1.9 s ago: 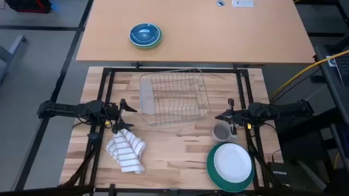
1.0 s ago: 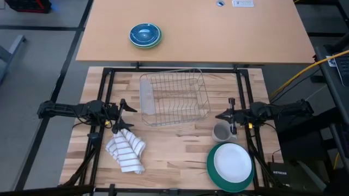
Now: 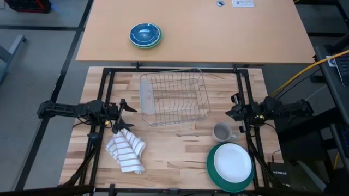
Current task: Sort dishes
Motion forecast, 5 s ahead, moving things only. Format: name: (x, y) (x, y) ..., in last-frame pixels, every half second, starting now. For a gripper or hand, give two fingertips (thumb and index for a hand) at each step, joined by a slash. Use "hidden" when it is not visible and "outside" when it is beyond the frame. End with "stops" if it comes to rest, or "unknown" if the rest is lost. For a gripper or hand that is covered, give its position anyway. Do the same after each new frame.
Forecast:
white plate: (233, 163) (233, 163) (233, 163) (233, 163) (233, 163) (233, 163) (233, 163) (233, 163) (224, 162) (216, 161) (207, 157)
robot's right gripper: (226, 114)/(226, 113) (228, 118)/(227, 113) (222, 132)/(218, 125) (216, 144)/(211, 140) (217, 156)/(211, 152) (220, 155)/(214, 152) (219, 155)/(215, 152) (217, 153)/(216, 153) (213, 150)/(212, 150) (204, 148)/(204, 148) (196, 142)/(196, 142)

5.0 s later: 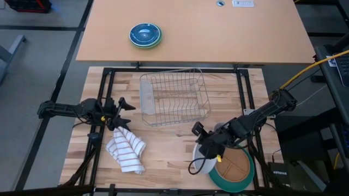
white plate: (207, 157) (201, 154) (197, 152) (196, 152) (181, 135) (169, 109) (168, 99) (168, 98) (170, 100) (169, 94) (171, 93)
robot's left gripper: (136, 109)/(131, 121) (136, 108)/(132, 120) (136, 104)/(133, 114) (135, 98)/(134, 107) (132, 98)/(128, 109) (149, 103)/(148, 116) (158, 98)/(160, 111) (160, 93)/(164, 105) (160, 94)/(163, 107) (156, 86)/(162, 97) (156, 85)/(161, 93)
robot's right gripper: (196, 142)/(196, 142) (191, 137)/(191, 137) (189, 138)/(189, 137) (189, 138)/(188, 138) (178, 123)/(178, 123) (170, 92)/(170, 92) (173, 84)/(173, 83) (172, 85)/(172, 85) (173, 86)/(173, 85) (176, 81)/(176, 80) (180, 79)/(180, 78)

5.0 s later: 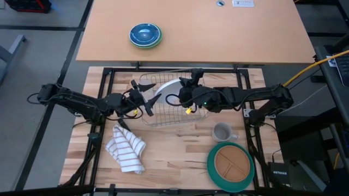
white plate: (171, 93) (170, 93) (169, 94) (170, 95) (171, 95) (173, 88) (178, 87) (177, 89) (172, 91) (168, 93) (167, 92)
robot's left gripper: (156, 85)/(161, 93) (158, 87)/(159, 88) (158, 88)/(158, 88) (158, 88)/(158, 88) (158, 87)/(158, 87) (159, 78)/(160, 78) (170, 79)/(170, 80) (171, 80)/(171, 81) (168, 81)/(168, 81) (165, 81)/(165, 81) (170, 80)/(170, 81)
robot's right gripper: (180, 79)/(180, 78) (179, 79)/(180, 79) (175, 87)/(175, 84) (171, 88)/(172, 81) (181, 79)/(182, 71) (199, 70)/(201, 63) (213, 65)/(215, 58) (212, 79)/(212, 72) (209, 87)/(208, 81) (203, 93)/(202, 87) (201, 96)/(199, 90)

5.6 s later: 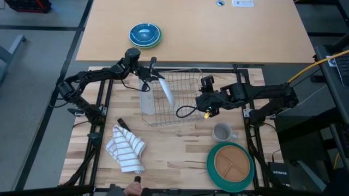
white plate: (166, 91) (166, 93) (167, 93) (167, 92) (167, 90) (168, 90) (170, 93) (171, 97) (173, 100) stops
human hand: (134, 183)/(140, 186) (136, 182)/(142, 184) (138, 182)/(144, 184) (141, 180)/(147, 183) (145, 177)/(151, 180) (148, 176)/(154, 180) (150, 179)/(156, 183) (147, 183)/(153, 185) (143, 186)/(149, 186) (146, 186)/(154, 187) (143, 190)/(151, 191)
robot's left gripper: (165, 80)/(165, 81) (164, 81)/(164, 81) (165, 81)/(165, 81) (168, 72)/(168, 72) (167, 72)/(167, 72) (171, 77)/(171, 77) (172, 81)/(172, 81) (173, 84)/(172, 85) (176, 89)/(176, 90) (178, 87)/(176, 90) (178, 86)/(175, 90)

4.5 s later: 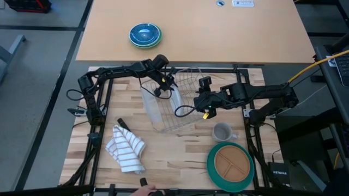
robot's left gripper: (178, 87)/(176, 90) (178, 86)/(175, 90) (173, 85)/(171, 89) (178, 113)/(174, 117) (194, 142)/(190, 146) (205, 156)/(202, 160) (203, 167)/(199, 171) (204, 166)/(200, 170) (197, 152)/(195, 155) (192, 141)/(191, 142) (193, 144)/(193, 145)
robot's right gripper: (197, 98)/(196, 92) (197, 99)/(196, 93) (197, 101)/(196, 95) (205, 107)/(202, 101) (214, 102)/(211, 95) (214, 101)/(212, 94) (212, 108)/(210, 102) (216, 120)/(214, 114) (224, 141)/(221, 134) (230, 157)/(229, 150) (220, 166)/(220, 159)

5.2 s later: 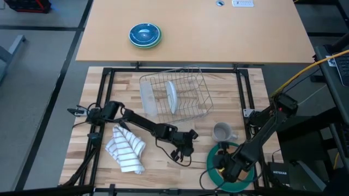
large green plate: (230, 167) (222, 166) (213, 164) (207, 163) stops
brown divided plate: (232, 164) (224, 163) (216, 162) (209, 162) stops
robot's left gripper: (194, 150)/(194, 150) (194, 157)/(193, 157) (186, 157)/(185, 158) (180, 162)/(180, 163) (186, 168)/(185, 168) (196, 158)/(193, 162) (199, 161)/(196, 165) (206, 157)/(203, 162) (196, 162)/(192, 165) stops
robot's right gripper: (217, 167)/(216, 161) (209, 169)/(209, 163) (196, 163)/(195, 157) (183, 155)/(182, 149) (199, 145)/(197, 140) (212, 147)/(210, 141) (220, 157)/(218, 151) stops

